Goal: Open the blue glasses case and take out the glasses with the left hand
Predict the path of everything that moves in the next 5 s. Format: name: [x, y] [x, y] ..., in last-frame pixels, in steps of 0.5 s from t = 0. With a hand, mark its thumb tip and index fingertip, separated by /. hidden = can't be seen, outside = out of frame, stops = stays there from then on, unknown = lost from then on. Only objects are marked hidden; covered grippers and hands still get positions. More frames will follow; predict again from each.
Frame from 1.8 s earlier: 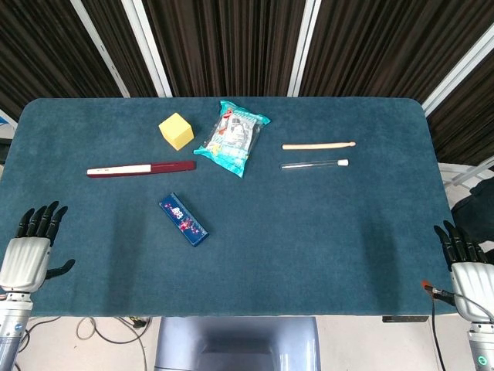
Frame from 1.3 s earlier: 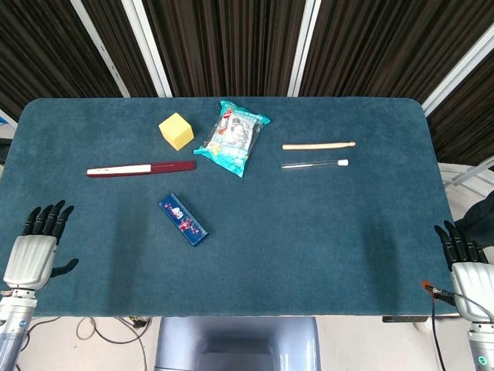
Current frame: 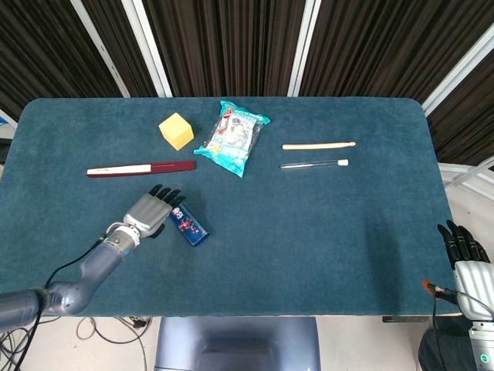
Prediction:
left robot hand: [164, 225]/[184, 197] [170, 231]/[190, 203] [157, 235]/[175, 203] [151, 232]/[165, 194] [157, 228]/[173, 191] [161, 230]/[176, 194] [162, 230]/[177, 194] [163, 229]/[177, 195] [163, 229]/[177, 194] [163, 227]/[177, 193] [165, 222]/[178, 189]

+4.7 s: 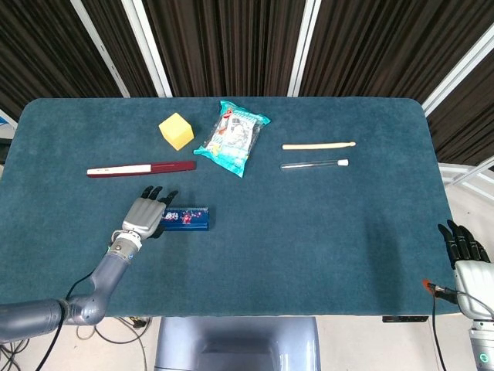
blue glasses case: [180, 219] [181, 217] [181, 216] [182, 208] [182, 208] [182, 208] [178, 216] [176, 234] [181, 248] stops
wire-frame glasses: hidden [182, 220] [182, 220] [182, 220] [182, 220] [182, 220] [182, 225] [186, 236] [191, 243] stops
left robot hand: [164, 226]/[177, 192] [165, 220]/[178, 188] [169, 208]/[181, 178] [171, 206]/[181, 172] [146, 226]/[161, 191] [149, 238]/[163, 209] [151, 254]/[165, 229] [165, 270]/[179, 248] [186, 267]/[205, 242] [189, 245]/[210, 216] [177, 246]/[194, 219]

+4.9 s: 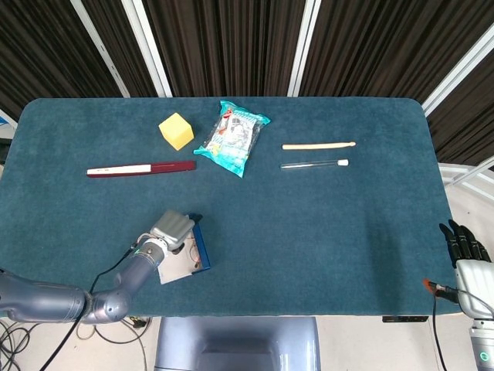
blue glasses case: [181, 248] [174, 261] [171, 266] [171, 267] [171, 267] [171, 267] [171, 267] [171, 268] [170, 265] [168, 256] [167, 236]
wire-frame glasses: [191, 243] [177, 249] [171, 252] [171, 252] [171, 252] [171, 252] [171, 252] [171, 253] [170, 250] [168, 241] [167, 222]
left robot hand: [184, 244]/[201, 216] [152, 253]/[166, 227] [143, 251]/[153, 228] [155, 248]/[161, 230] [163, 249]/[168, 235] [165, 249]/[170, 237] [167, 249]/[171, 238] [168, 249]/[171, 240] [167, 245]/[169, 237] [165, 236]/[167, 228] [164, 218]/[166, 209]

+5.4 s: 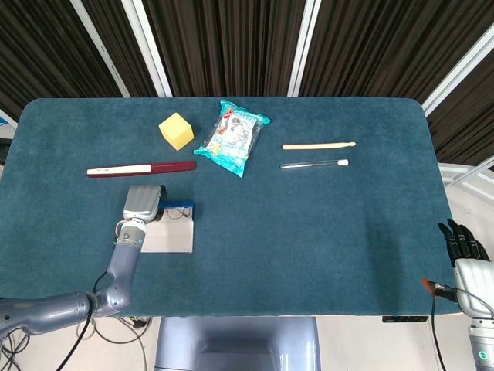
blue glasses case: [166, 226] [168, 227] [169, 220] [170, 217] stops
wire-frame glasses: [166, 213] [168, 214] [168, 207] [168, 220] [167, 233] [167, 240] stops
left robot hand: [162, 209]/[164, 200] [164, 209]/[167, 201] [165, 203]/[167, 194] [165, 200]/[167, 191] [163, 204]/[165, 181] [161, 212]/[163, 183] [158, 225]/[160, 212] [153, 241]/[154, 230] [160, 241]/[161, 233] [164, 240]/[164, 234] [164, 239]/[164, 236]

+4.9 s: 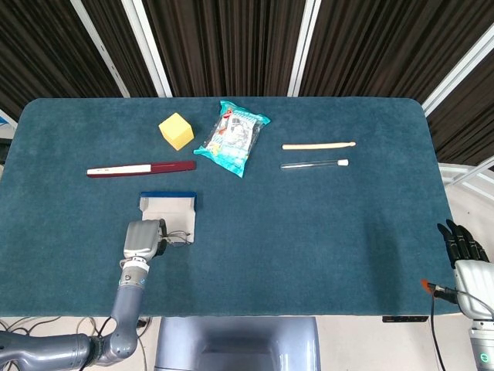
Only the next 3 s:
wire-frame glasses: [167, 240] [165, 240] [165, 240] [177, 239] [197, 237] [227, 243] [232, 244]
left robot hand: [164, 240]/[164, 236] [162, 239]/[162, 236] [162, 239]/[163, 236] [175, 238]/[175, 235] [194, 236]/[195, 233] [225, 240]/[226, 236] [225, 243]/[228, 220]

